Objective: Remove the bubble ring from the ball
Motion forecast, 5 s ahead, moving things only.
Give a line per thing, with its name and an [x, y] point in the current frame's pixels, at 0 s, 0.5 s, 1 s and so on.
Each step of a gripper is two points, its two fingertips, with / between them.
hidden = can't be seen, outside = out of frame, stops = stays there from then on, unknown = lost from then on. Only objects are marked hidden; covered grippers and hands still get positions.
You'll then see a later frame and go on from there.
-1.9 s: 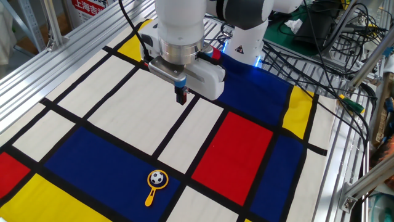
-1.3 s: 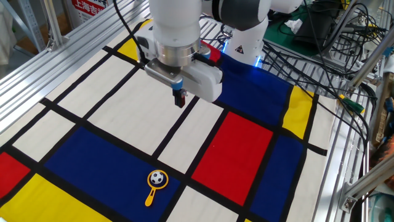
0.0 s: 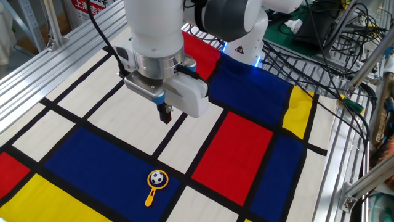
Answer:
gripper: [165, 121]/[165, 121] [166, 121]/[166, 121] [166, 123]/[166, 123] [169, 138]/[169, 138] [170, 146]/[170, 146] [166, 161]/[166, 161] [162, 171]/[162, 171] [159, 176]/[159, 176] [158, 179]/[158, 179] [155, 184]/[155, 184] [153, 186]/[153, 186]

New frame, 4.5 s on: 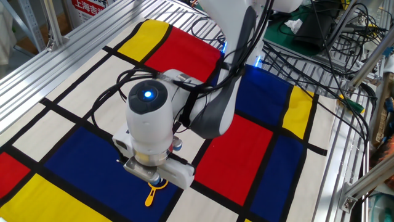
gripper: [156, 183]/[156, 183] [154, 186]/[154, 186] [153, 187]/[153, 187] [153, 186]/[153, 186] [153, 186]/[153, 186] [153, 186]/[153, 186] [141, 179]/[166, 194] [141, 181]/[166, 196] [140, 186]/[165, 201] [140, 191]/[165, 205] [140, 192]/[165, 206]

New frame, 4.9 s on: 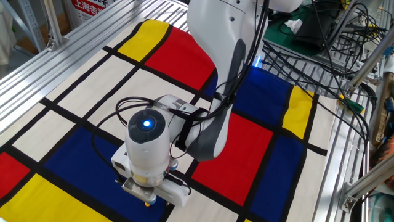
yellow bubble ring: [156, 187] [156, 187] [156, 187] [156, 187] [156, 187] [156, 187] [156, 187] [156, 187] [154, 182] [150, 175] [142, 166]
gripper: [140, 192]/[165, 206] [140, 192]/[165, 206] [140, 192]/[165, 206] [140, 192]/[165, 206] [139, 193]/[164, 207] [139, 193]/[164, 207] [139, 193]/[164, 207] [141, 194]/[163, 206] [150, 196]/[152, 198] [146, 188]/[149, 189] [133, 180]/[136, 181]

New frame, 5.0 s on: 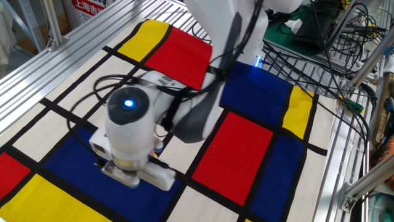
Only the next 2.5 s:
yellow bubble ring: [142, 166] [135, 166] [127, 166] [129, 170] stops
gripper: [134, 180]/[137, 181] [123, 177]/[125, 178] stops

